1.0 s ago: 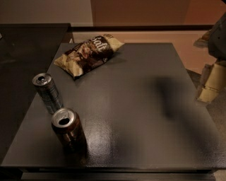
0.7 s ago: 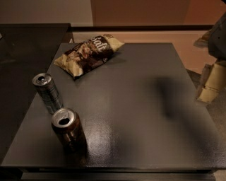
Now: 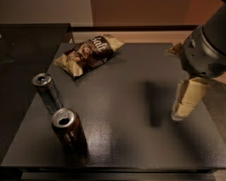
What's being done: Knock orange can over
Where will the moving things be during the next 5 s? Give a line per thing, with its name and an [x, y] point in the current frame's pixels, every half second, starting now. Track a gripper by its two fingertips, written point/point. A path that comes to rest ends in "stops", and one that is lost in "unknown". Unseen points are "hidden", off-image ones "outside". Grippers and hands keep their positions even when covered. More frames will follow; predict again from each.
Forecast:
orange can: [69, 130] [69, 130] [69, 130] [69, 130] [69, 130] [69, 129] [69, 125] [85, 109] [102, 92] [114, 92] [126, 92]
robot gripper: [176, 119]/[166, 52] [147, 133]/[134, 67] [119, 145]/[106, 80] [96, 153]/[86, 88] [78, 159]/[69, 95] [64, 153]/[59, 106] [59, 142]/[59, 111] [76, 124]/[77, 94] [94, 105]/[94, 78] [106, 105]/[105, 80] [118, 105]/[117, 83]

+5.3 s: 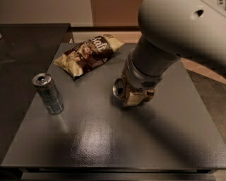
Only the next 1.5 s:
orange can: [133, 92] [137, 95] [135, 102] [131, 108]
robot gripper: [126, 105]/[124, 84] [130, 110]/[129, 88] [137, 122]/[133, 89] [143, 133]/[136, 88]

